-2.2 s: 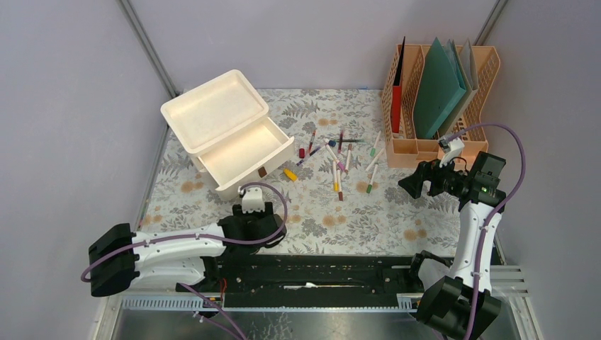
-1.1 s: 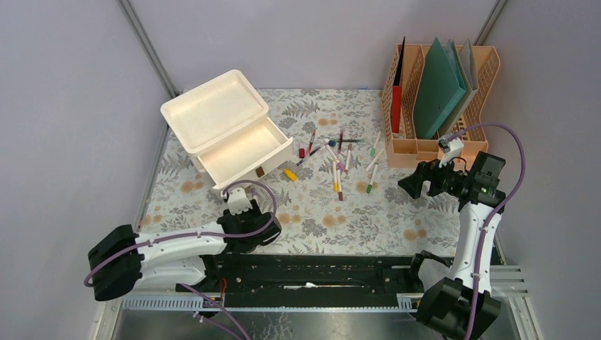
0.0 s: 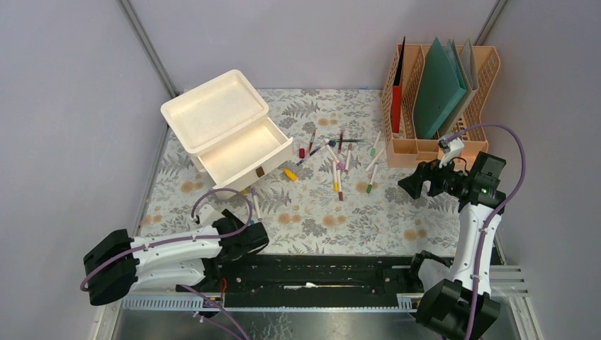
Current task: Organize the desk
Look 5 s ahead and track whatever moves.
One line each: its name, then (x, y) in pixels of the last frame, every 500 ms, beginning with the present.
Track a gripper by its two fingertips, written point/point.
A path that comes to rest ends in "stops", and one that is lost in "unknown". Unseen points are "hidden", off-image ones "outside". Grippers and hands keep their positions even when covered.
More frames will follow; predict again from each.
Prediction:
robot's left gripper: (226, 237)/(237, 224) (228, 235)/(238, 225) (237, 234)/(241, 230) (258, 237)/(263, 235) (286, 233)/(291, 234) (298, 189)/(303, 192) (268, 152)/(274, 154) (247, 134)/(274, 145) (249, 144)/(277, 155) (247, 154)/(274, 165) (240, 153)/(268, 162)
robot's right gripper: (399, 181)/(419, 173) (399, 181)/(419, 173) (399, 181)/(419, 173) (399, 181)/(419, 173) (399, 181)/(419, 173) (398, 181)/(419, 173) (398, 182)/(419, 172) (398, 182)/(418, 172) (386, 186)/(400, 173) (340, 168)/(351, 149) (298, 149)/(317, 140)

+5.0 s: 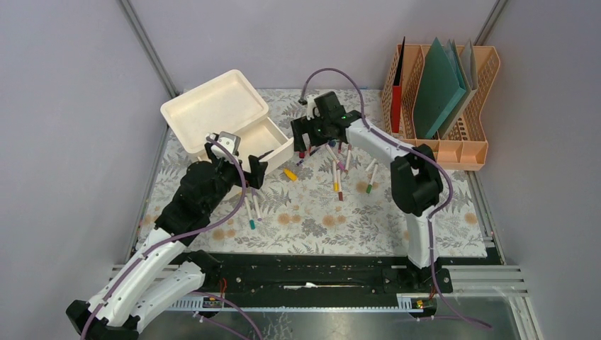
small red-capped bottle: (301, 151) hidden hidden hidden hidden hidden (262, 129) (258, 137) (255, 144) (254, 152) (257, 157)
robot's left gripper: (239, 153)/(267, 162) (239, 152)/(266, 161) (237, 152)/(265, 160) (237, 152)/(265, 160) (236, 152)/(263, 160) (233, 151)/(261, 158) (231, 150)/(258, 157) (239, 151)/(265, 159) (277, 169)/(294, 179) (315, 215)/(339, 231) (313, 195)/(338, 196)
robot's right gripper: (295, 149)/(314, 141) (294, 145)/(304, 142) (298, 153)/(307, 150) (302, 152)/(306, 150) (305, 142)/(309, 140) (289, 132)/(291, 128) (261, 137)/(265, 131) (279, 157)/(289, 133) (340, 178)/(351, 153) (364, 174)/(381, 155) (375, 167)/(397, 151)

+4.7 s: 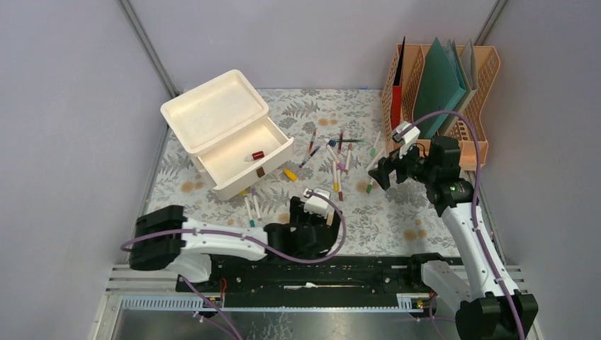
small tapered yellow-orange piece: (290, 174) (290, 174) (289, 174) (286, 173) (285, 173) (286, 173) (286, 173) (286, 171) (292, 174) (303, 182) hidden
robot's left gripper: (308, 208)/(336, 216) (301, 193)/(322, 191) (284, 191)/(302, 184) (283, 184)/(296, 178) (288, 179)/(292, 177) (289, 187)/(302, 182) (280, 180)/(296, 172) (284, 176)/(293, 171) (288, 178)/(293, 175) (304, 189)/(309, 188) (310, 197)/(316, 197)

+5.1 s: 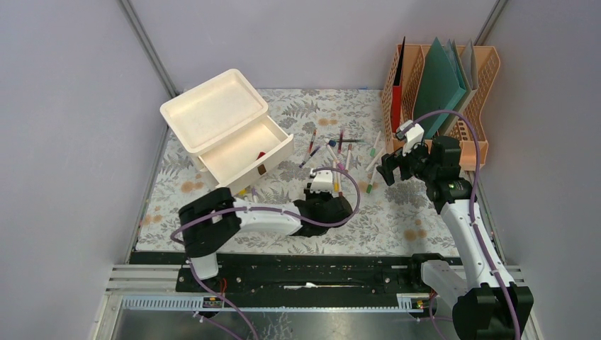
small tapered yellow-orange piece: hidden hidden (295, 153) hidden hidden hidden (239, 156) (239, 156) (239, 156) (239, 156) hidden
robot's left gripper: (316, 196)/(321, 196) (319, 188)/(325, 189) (293, 161)/(299, 161) (262, 148)/(269, 148) (245, 144)/(266, 143) (267, 155)/(293, 161) (300, 181)/(314, 192) (311, 194)/(325, 208) (299, 183)/(320, 198) (281, 162)/(305, 177) (270, 157)/(294, 170)
robot's right gripper: (378, 167)/(400, 151) (378, 167)/(400, 151) (377, 167)/(399, 151) (377, 167)/(399, 151) (377, 167)/(399, 151) (376, 168)/(397, 152) (373, 173)/(392, 155) (372, 175)/(391, 156) (363, 160)/(377, 144) (327, 137)/(338, 127) (327, 143)/(335, 138)

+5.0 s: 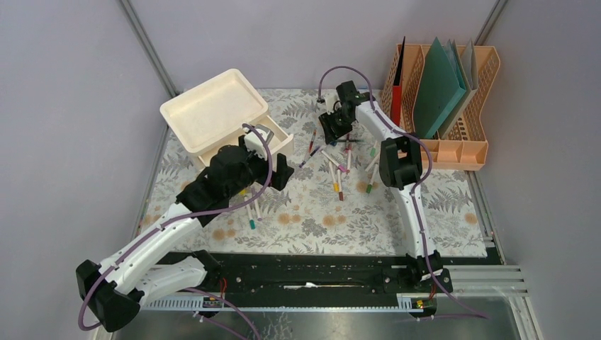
small dark blue piece: (332, 143) (331, 145) (329, 152) (324, 151) (312, 138) hidden (249, 147) stops
robot's left gripper: (269, 157)/(294, 169) (270, 158)/(293, 170) (271, 159)/(294, 171) (268, 157)/(291, 170) (250, 155)/(274, 168) (240, 164)/(264, 174) (252, 174)/(273, 183) (269, 182)/(285, 191) (283, 189)/(299, 195) (286, 175)/(309, 183) (282, 169)/(306, 181)
robot's right gripper: (326, 143)/(335, 138) (325, 146)/(330, 142) (322, 151)/(325, 147) (321, 153)/(325, 150) (293, 128)/(295, 124) (251, 141)/(259, 127) (282, 161)/(291, 134) (350, 180)/(363, 155) (360, 188)/(374, 167) (367, 185)/(383, 163) (372, 183)/(390, 162)

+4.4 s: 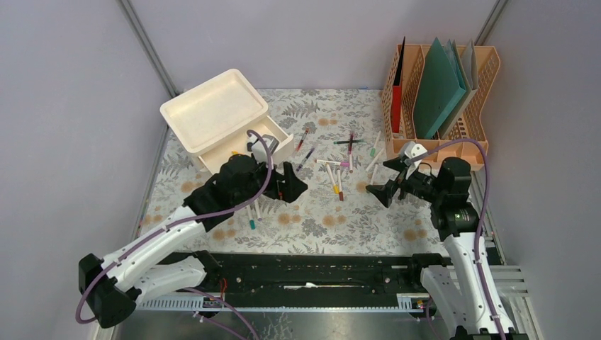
cream drawer unit: (217, 126) (217, 126) (217, 126) (208, 118) (203, 115) stops
cream drawer with brown handle: (245, 151) (245, 151) (244, 150) (235, 141) (230, 137) (220, 130) (220, 131) (212, 123) (205, 115) stops
small tapered yellow-orange piece: (239, 157) (239, 157) (239, 157) (231, 147) (227, 142) (210, 136) (209, 136) hidden hidden hidden hidden
small dark blue piece: (249, 147) (249, 147) (249, 147) (243, 136) (239, 131) (219, 123) (221, 124) hidden hidden hidden hidden
robot's left gripper: (285, 178)/(307, 186) (283, 169)/(307, 181) (277, 168)/(277, 169) (258, 148)/(261, 150) (263, 159)/(263, 159) (219, 151)/(247, 159) (252, 155)/(252, 155) (230, 132)/(256, 142) (224, 127)/(251, 135) (226, 134)/(253, 133) (224, 152)/(244, 143)

